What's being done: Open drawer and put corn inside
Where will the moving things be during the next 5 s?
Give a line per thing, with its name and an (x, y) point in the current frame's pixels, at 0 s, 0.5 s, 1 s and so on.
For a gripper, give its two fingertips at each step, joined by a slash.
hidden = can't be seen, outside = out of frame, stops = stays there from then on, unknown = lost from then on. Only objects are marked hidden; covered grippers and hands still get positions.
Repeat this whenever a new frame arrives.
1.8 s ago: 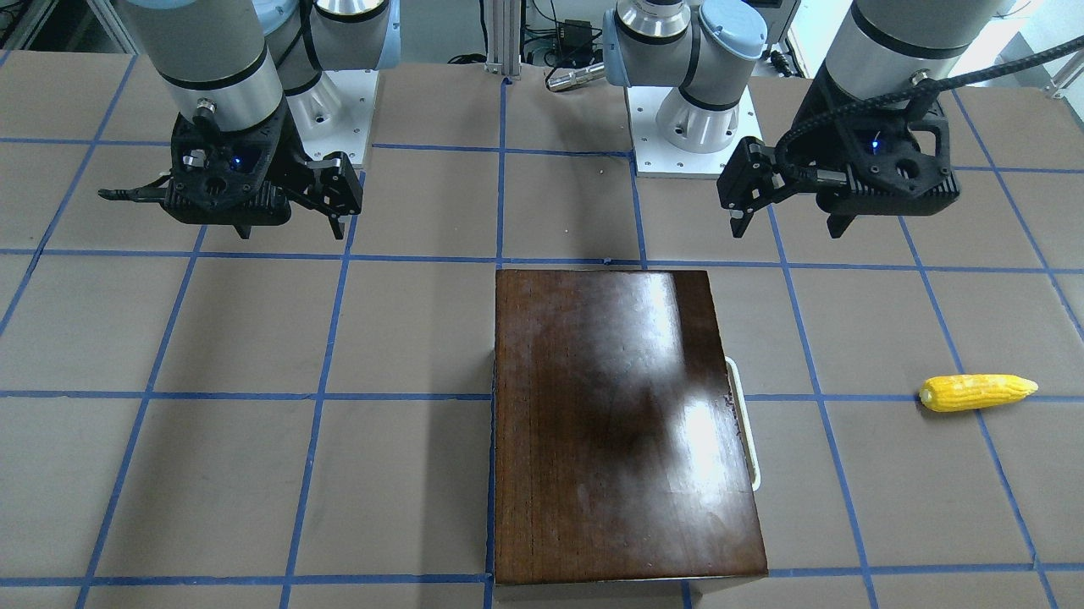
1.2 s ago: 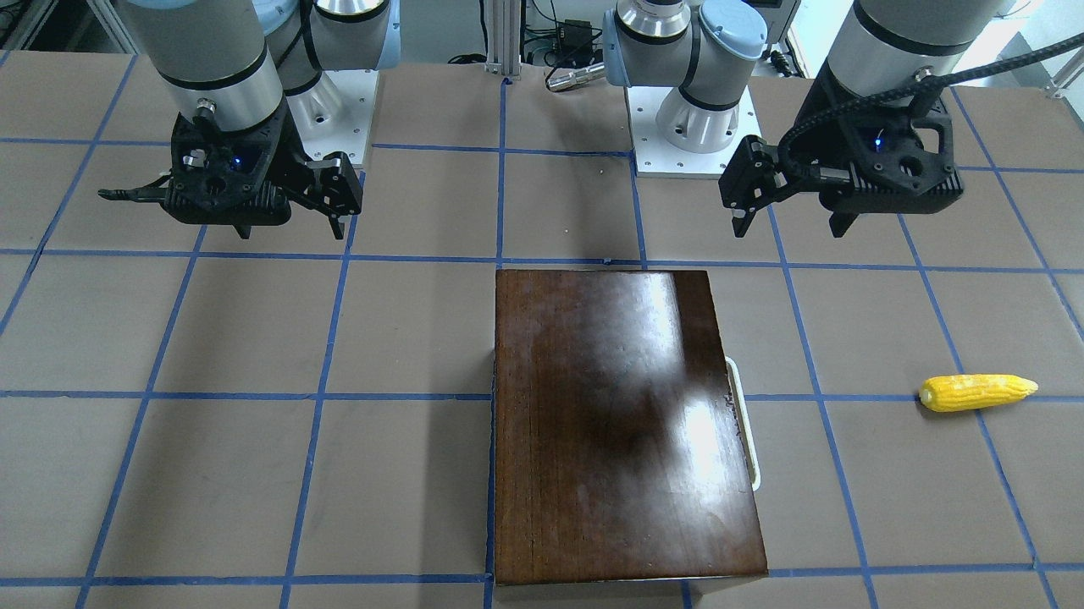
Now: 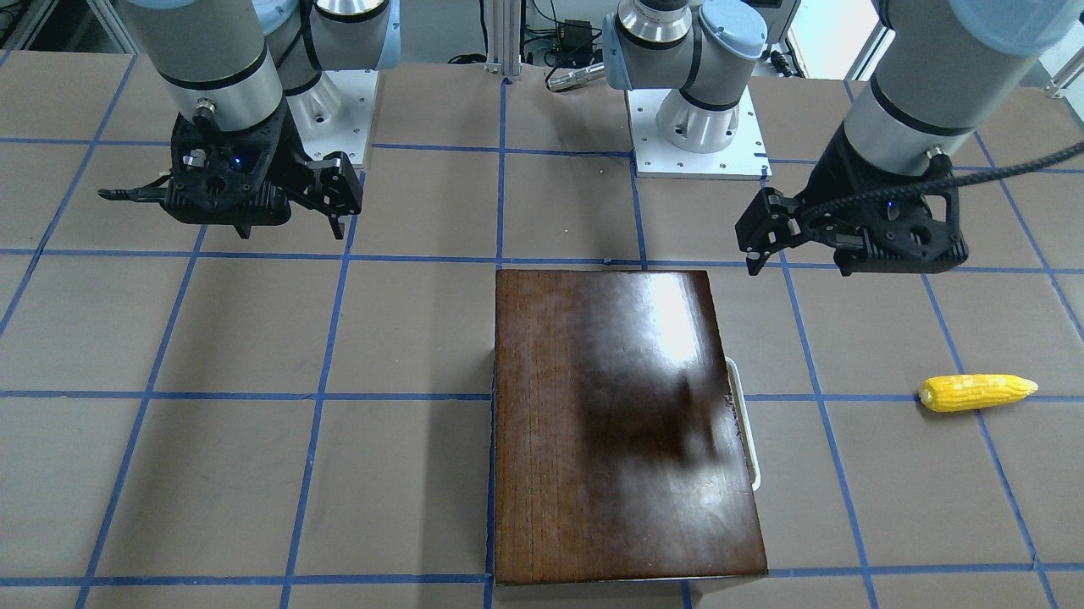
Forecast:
robot's left gripper: (852, 282)/(770, 283) (863, 328)/(792, 326) (842, 377)/(777, 369) (819, 405)/(761, 399) (803, 411)/(748, 406) (795, 416)/(741, 413) (792, 420)/(739, 416) (784, 423)/(732, 418) (781, 429)/(729, 420) (781, 434)/(729, 425) (795, 442)/(743, 433)

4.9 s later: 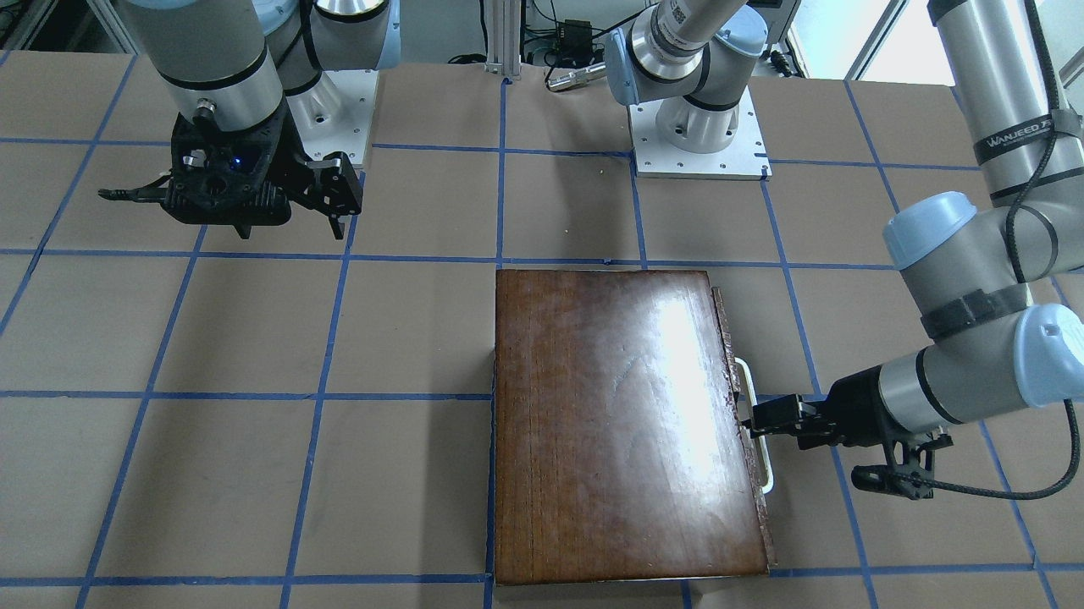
wooden drawer with white handle: (647, 423) (672, 423) (696, 423) (721, 423) stops
robot's left gripper: (792, 442)/(740, 432) (833, 442)/(784, 436) (858, 438)/(810, 435) (869, 436)/(822, 433) (877, 436)/(829, 433) (938, 410)/(885, 404) (1012, 376)/(952, 347) (1031, 382)/(982, 331) (1011, 407)/(972, 354) (987, 408)/(956, 356) (977, 415)/(953, 369)

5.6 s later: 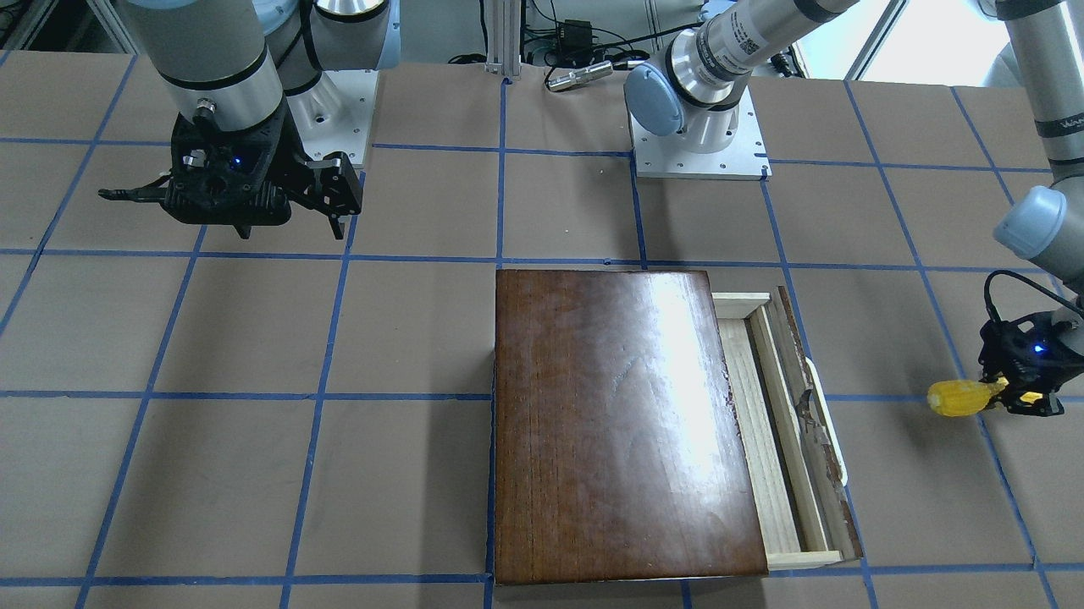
yellow corn cob: (986, 396) (993, 397) (957, 401) (915, 405) (872, 407) (822, 403) (799, 410) (783, 419) (767, 428) stops
robot's left gripper: (982, 409)/(972, 392) (996, 408)/(985, 392) (1005, 398)/(987, 382) (957, 399)/(934, 386) (871, 407)/(848, 400) (817, 406)/(794, 403) (793, 407)/(772, 406) (789, 408)/(766, 407) (819, 405)/(749, 402) (827, 389)/(747, 384) (811, 315)/(720, 308)

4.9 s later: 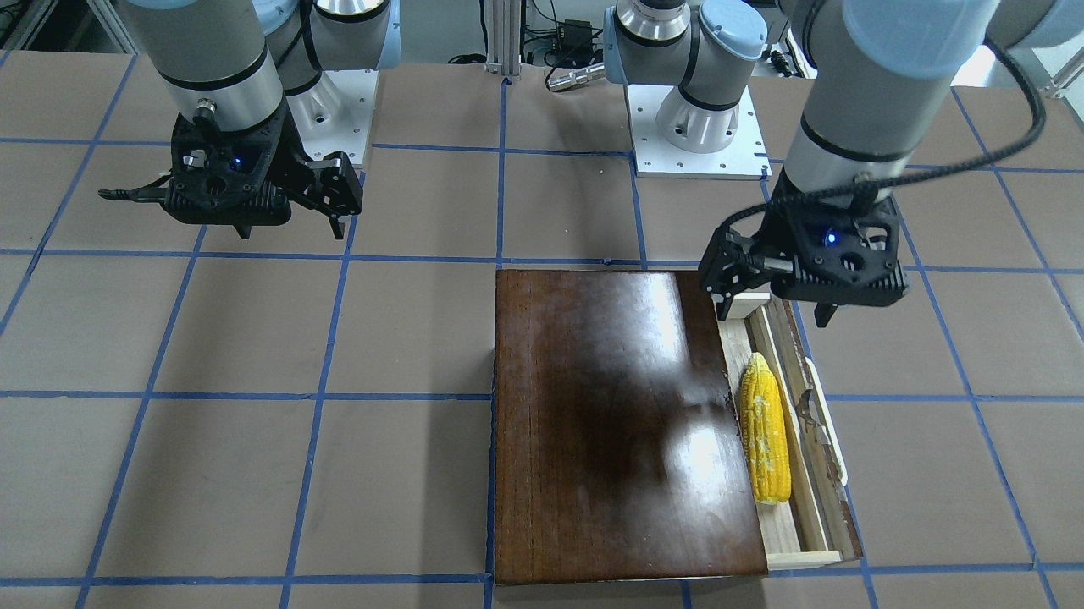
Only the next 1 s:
robot's left gripper: (812, 325)/(723, 319) (808, 242)/(716, 237) (819, 241)/(731, 237)

